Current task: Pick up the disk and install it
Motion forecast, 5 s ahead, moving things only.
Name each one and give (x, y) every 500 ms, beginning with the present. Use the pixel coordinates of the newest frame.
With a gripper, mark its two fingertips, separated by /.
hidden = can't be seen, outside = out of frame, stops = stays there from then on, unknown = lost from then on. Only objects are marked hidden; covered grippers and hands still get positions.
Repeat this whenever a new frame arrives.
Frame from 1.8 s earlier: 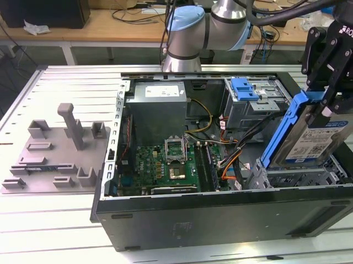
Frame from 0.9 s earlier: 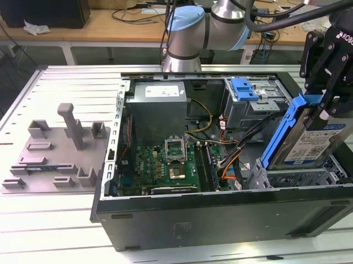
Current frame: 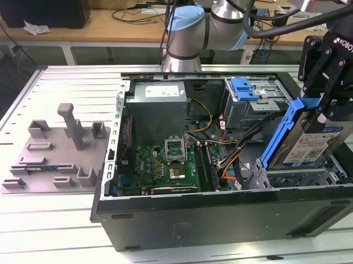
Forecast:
hard disk in blue caddy: (307, 138) (306, 140) (306, 141) (305, 143) (304, 145) (303, 146) (302, 148) (301, 150) (301, 152) (290, 168) (283, 177)
gripper: (302, 117)/(310, 131) (301, 119)/(309, 132) (300, 121)/(308, 134) (299, 122)/(307, 135) (298, 124)/(306, 137) (297, 126)/(305, 139) (296, 128)/(304, 141) (295, 131)/(302, 144) (294, 133)/(301, 146) (293, 134)/(301, 147) (292, 130)/(303, 150)

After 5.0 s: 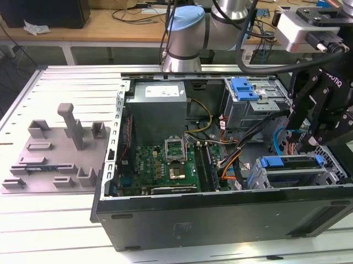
gripper: (292, 130)/(303, 150) (292, 130)/(303, 150) (292, 130)/(303, 150) (292, 130)/(303, 150) (292, 131)/(304, 149) (290, 128)/(302, 145) (287, 122)/(299, 136) (283, 115)/(296, 127) (284, 112)/(297, 123) (286, 113)/(300, 122) (291, 112)/(305, 120)

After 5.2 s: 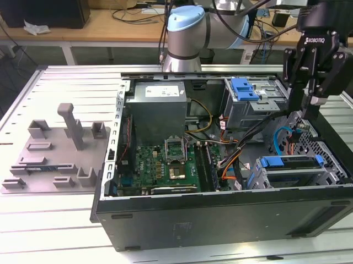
gripper: (294, 112)/(308, 120) (301, 113)/(317, 120) (311, 115)/(328, 121) (308, 117)/(324, 123) (303, 118)/(317, 124) (303, 118)/(317, 124) (308, 117)/(320, 123) (305, 117)/(316, 123) (305, 116)/(315, 121) (303, 112)/(312, 116) (301, 115)/(310, 120)

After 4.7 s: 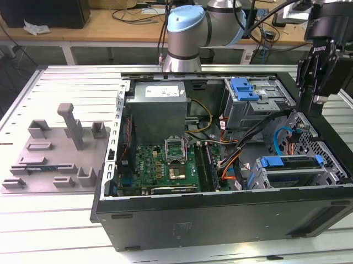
gripper: (302, 113)/(312, 118) (300, 116)/(309, 121) (300, 121)/(305, 124) (300, 122)/(306, 125) (300, 123)/(306, 126) (300, 124)/(306, 127) (300, 125)/(305, 129) (299, 126)/(304, 129) (301, 127)/(302, 128) stops

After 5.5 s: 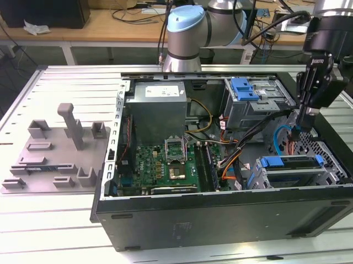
black power connector with colored wires: (298, 132) (299, 135) (300, 137) (301, 138) (301, 139) (302, 139) (302, 139) (302, 140) (302, 143) stops
gripper: (303, 126)/(304, 127) (305, 130)/(307, 132) (305, 134)/(307, 135) (305, 135)/(306, 137) (305, 136)/(306, 137) (305, 136)/(307, 137) (304, 136)/(306, 138) (305, 137)/(307, 139) (306, 140)/(307, 142) stops

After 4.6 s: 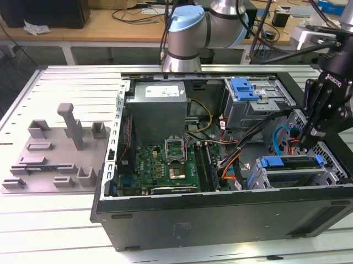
black power connector with colored wires: (302, 145) (303, 145) (303, 146) (302, 147) (301, 147) (301, 148) (301, 150) stops
gripper: (305, 141)/(307, 144) (306, 143)/(307, 145) (307, 143)/(309, 145) (306, 144)/(308, 146) (304, 144)/(306, 147) (303, 145)/(305, 147) (305, 147)/(307, 150) (305, 149)/(307, 152) (305, 149)/(307, 152) (307, 151)/(308, 154) (307, 151)/(309, 155)

